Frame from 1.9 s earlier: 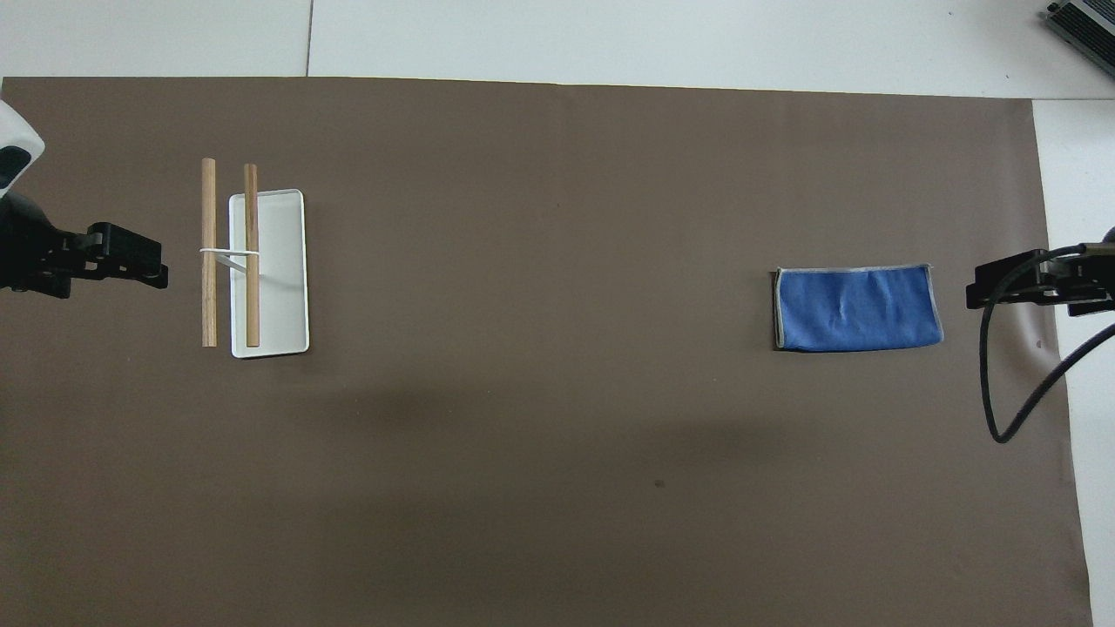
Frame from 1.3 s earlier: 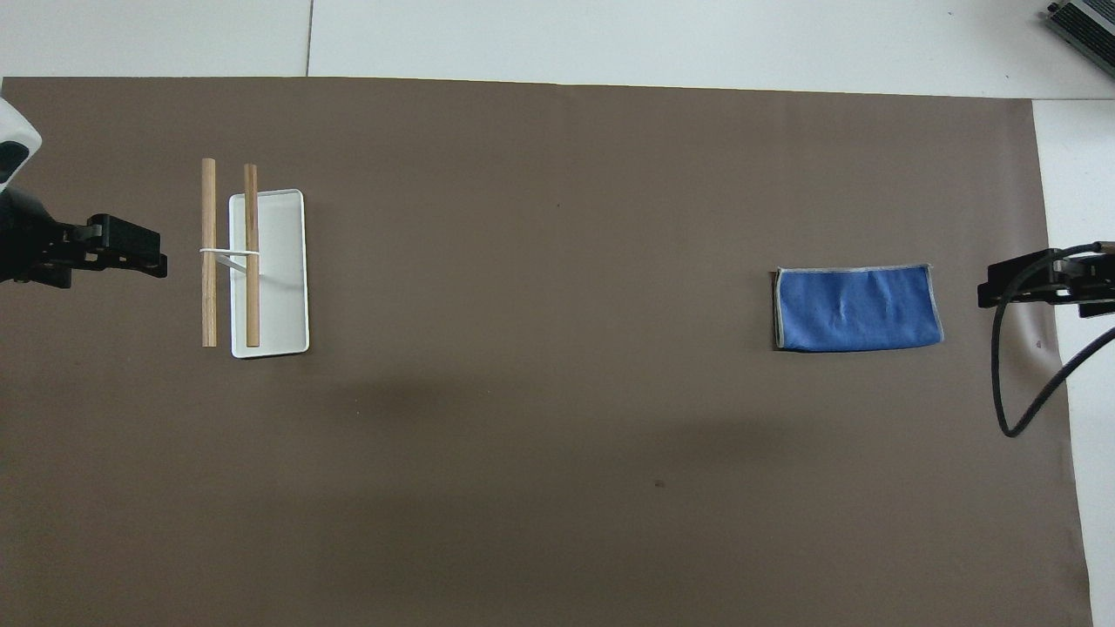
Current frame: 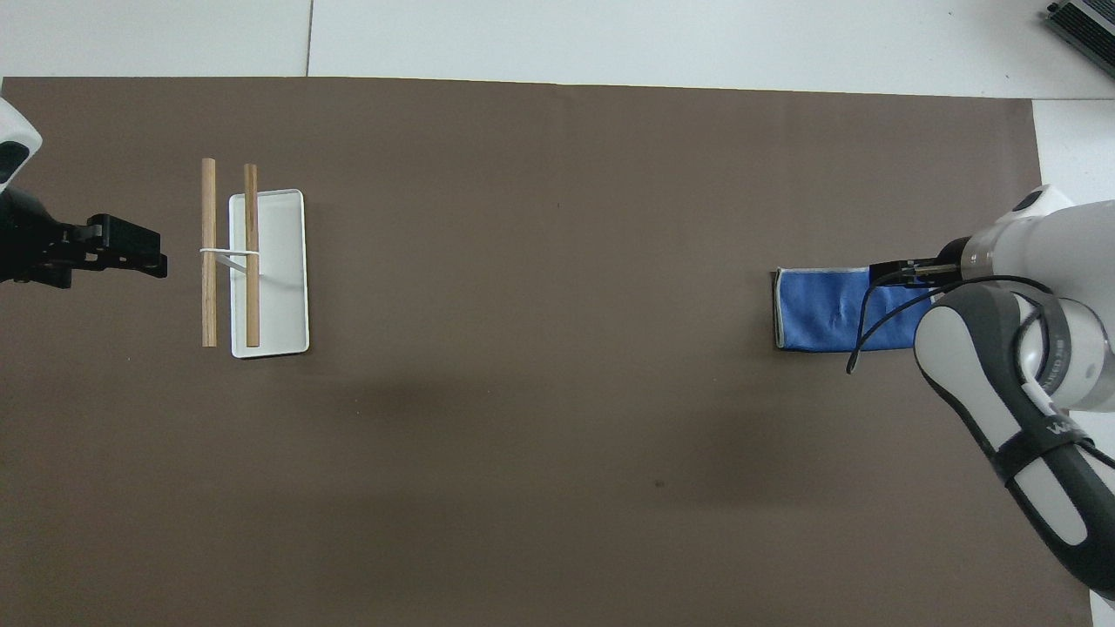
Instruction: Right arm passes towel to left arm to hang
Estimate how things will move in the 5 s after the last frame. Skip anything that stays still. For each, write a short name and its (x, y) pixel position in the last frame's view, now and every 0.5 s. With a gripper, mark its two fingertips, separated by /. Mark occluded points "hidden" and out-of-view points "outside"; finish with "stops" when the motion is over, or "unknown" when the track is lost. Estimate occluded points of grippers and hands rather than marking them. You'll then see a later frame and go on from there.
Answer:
blue towel: (855, 308) (855, 308) (855, 308) (853, 305) (825, 287) (759, 257) (670, 229) (589, 226) (532, 244) (505, 255) (508, 254)
robot's left gripper: (159, 266)/(68, 277) (159, 266)/(68, 277) (159, 266)/(68, 276) (159, 266)/(68, 276) (157, 258)/(66, 269) (234, 244)/(154, 270) (343, 213)/(286, 272) (398, 218)/(373, 294) (466, 215)/(462, 297) (477, 217)/(476, 298) (477, 221)/(478, 277)
robot's right gripper: (940, 275)/(875, 276) (903, 294)/(844, 295) (891, 302)/(838, 304) (866, 299)/(851, 300) (845, 285)/(840, 285) (791, 247)/(786, 246) (684, 228)/(681, 225) (616, 208)/(614, 202) (540, 239)/(538, 233) stops

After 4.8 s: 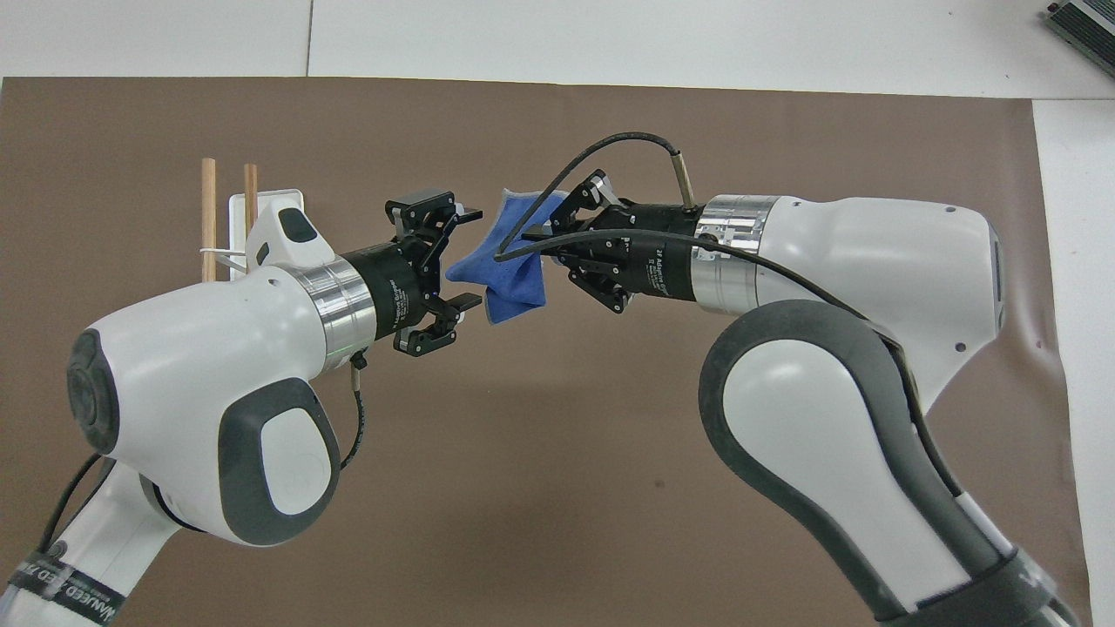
blue towel: (505, 254) (511, 254) (519, 260) (479, 271) (398, 252) (324, 231) (279, 229) (228, 225) (216, 228) (227, 235) (230, 237)
robot's left gripper: (474, 212)/(475, 291) (481, 239)/(480, 256) (478, 245)/(478, 247) (467, 238)/(466, 239) (389, 204)/(388, 206) (274, 180)/(274, 181) (230, 183)/(230, 185) (148, 183)/(148, 185) (120, 212)/(120, 213) (149, 246)/(149, 248) (147, 238)/(152, 273)
robot's right gripper: (531, 241)/(529, 235) (533, 240)/(531, 233) (539, 242)/(534, 228) (627, 265)/(588, 204) (789, 296)/(720, 253) (890, 291)/(809, 268) (949, 295)/(859, 278) (1011, 301)/(918, 284) (1033, 305)/(937, 288) (1047, 307)/(952, 295) (1044, 317)/(950, 308)

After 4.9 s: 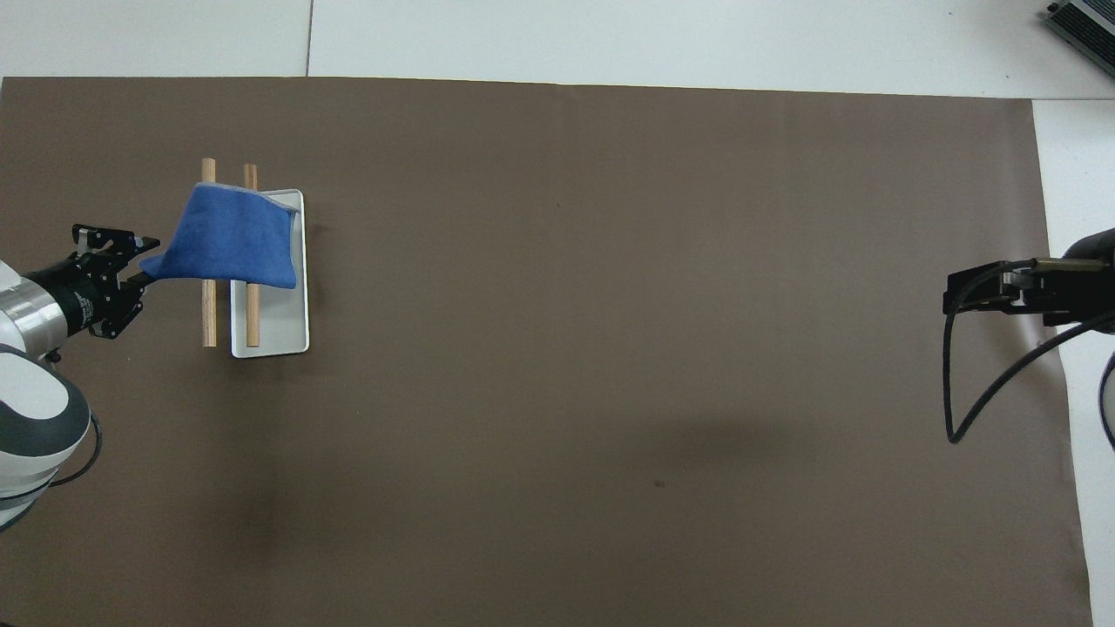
robot's left gripper: (149, 241)/(153, 268) (136, 230)/(141, 284) (115, 245)/(104, 297) (54, 243)/(13, 294) (80, 228)/(15, 275) (148, 238)/(66, 275) (140, 259)/(43, 281) (133, 270)/(33, 287) (153, 273)/(58, 286) stops

